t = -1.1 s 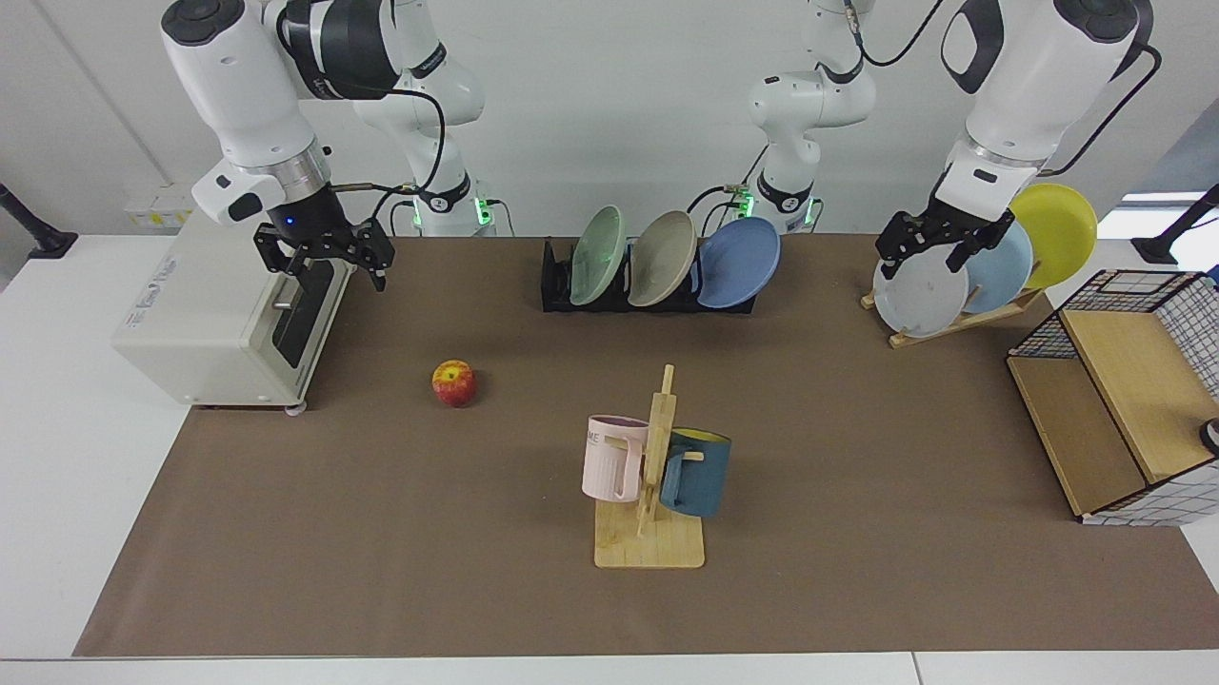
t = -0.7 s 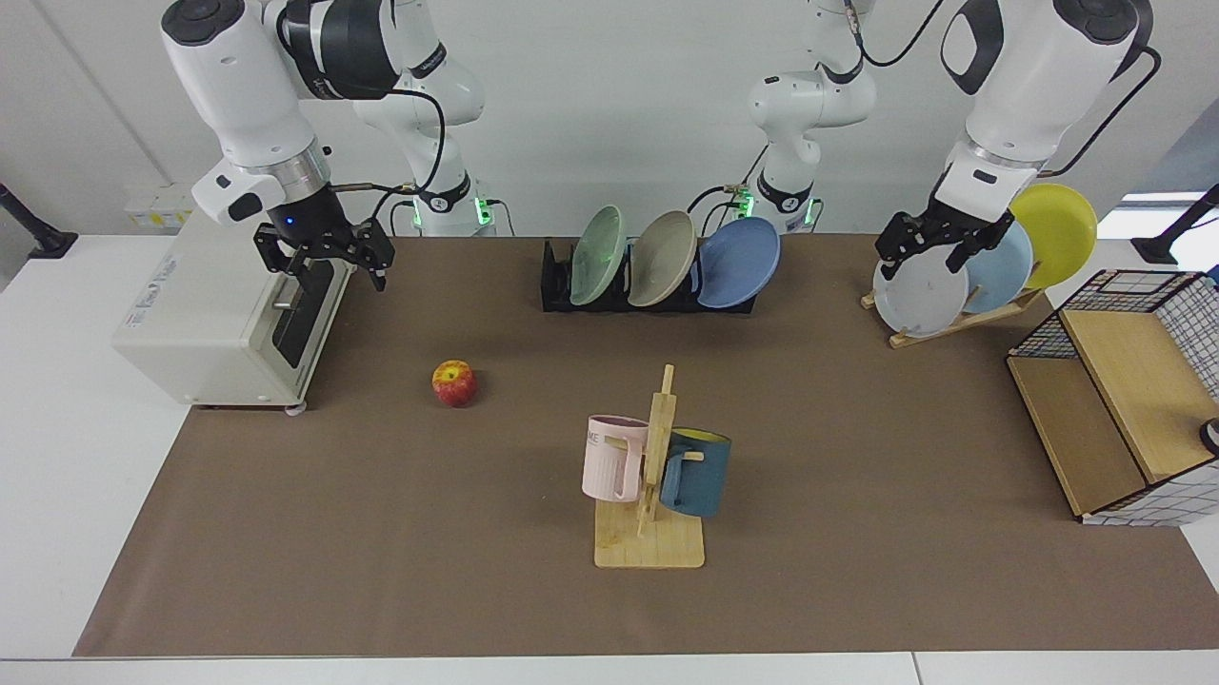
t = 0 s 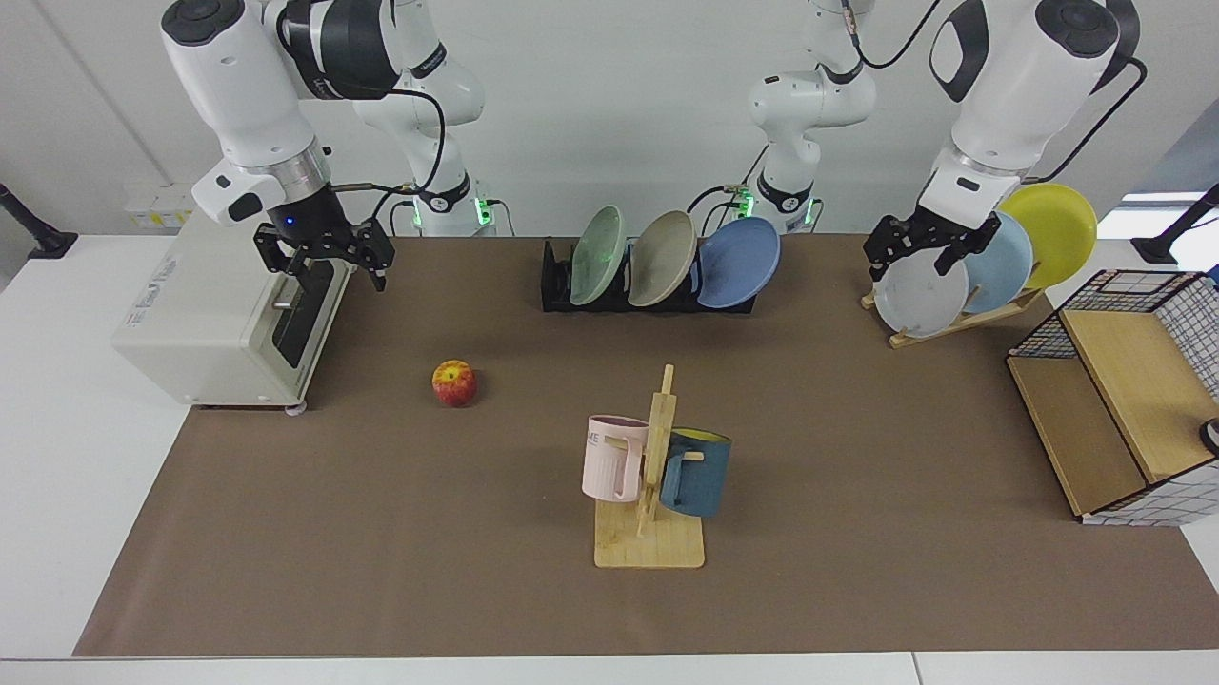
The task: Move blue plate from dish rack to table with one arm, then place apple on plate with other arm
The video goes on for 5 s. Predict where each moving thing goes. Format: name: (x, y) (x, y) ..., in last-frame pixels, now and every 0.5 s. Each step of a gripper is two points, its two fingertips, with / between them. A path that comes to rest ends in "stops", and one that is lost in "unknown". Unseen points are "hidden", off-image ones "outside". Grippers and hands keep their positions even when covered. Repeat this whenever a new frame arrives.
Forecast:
blue plate: (735, 263) (735, 263) (735, 263) (734, 263) (734, 262) (750, 264) (762, 299) (721, 362) (659, 380) (644, 379) (645, 382)
red apple: (453, 382) (453, 382) (453, 382) (453, 382) (453, 382) (453, 382) (454, 382) (456, 383) (457, 384) (449, 370) (437, 348)
robot's left gripper: (877, 279)/(938, 272) (803, 266)/(859, 262) (754, 261)/(805, 258) (750, 263)/(794, 262) (769, 263)/(775, 263) (780, 248)/(785, 248) (835, 284)/(840, 283) (771, 350)/(776, 349) (683, 369)/(687, 368) (684, 368)/(688, 366) (680, 368)/(716, 360)
robot's right gripper: (315, 292)/(381, 289) (315, 292)/(381, 289) (315, 292)/(381, 289) (315, 292)/(381, 289) (348, 300)/(413, 295) (402, 345)/(459, 346) (421, 375)/(474, 375) (438, 388)/(488, 387) (445, 391)/(483, 390) (432, 376)/(474, 376) (418, 349)/(463, 348)

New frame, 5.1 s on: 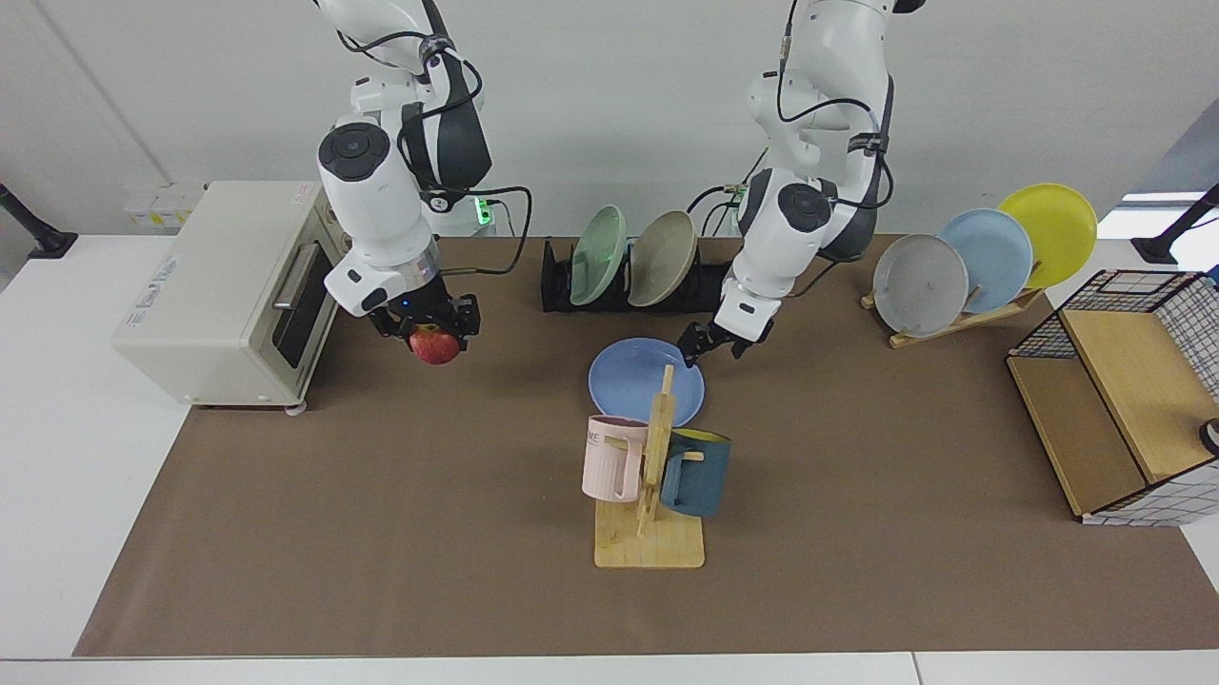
red apple: (434, 342) (463, 340) (564, 331) (610, 352) (632, 368) stops
robot's left gripper: (687, 366)/(730, 357) (765, 328)/(819, 320) (878, 288)/(937, 281) (886, 279)/(946, 272) (884, 271)/(944, 265) stops
robot's right gripper: (418, 349)/(463, 348) (448, 349)/(493, 345) (546, 339)/(588, 338) (594, 359)/(633, 362) (617, 372)/(655, 376) (614, 371)/(665, 375) (527, 374)/(586, 371) (372, 376)/(438, 367) (314, 298)/(383, 293) (319, 284)/(384, 282) (320, 290)/(386, 289)

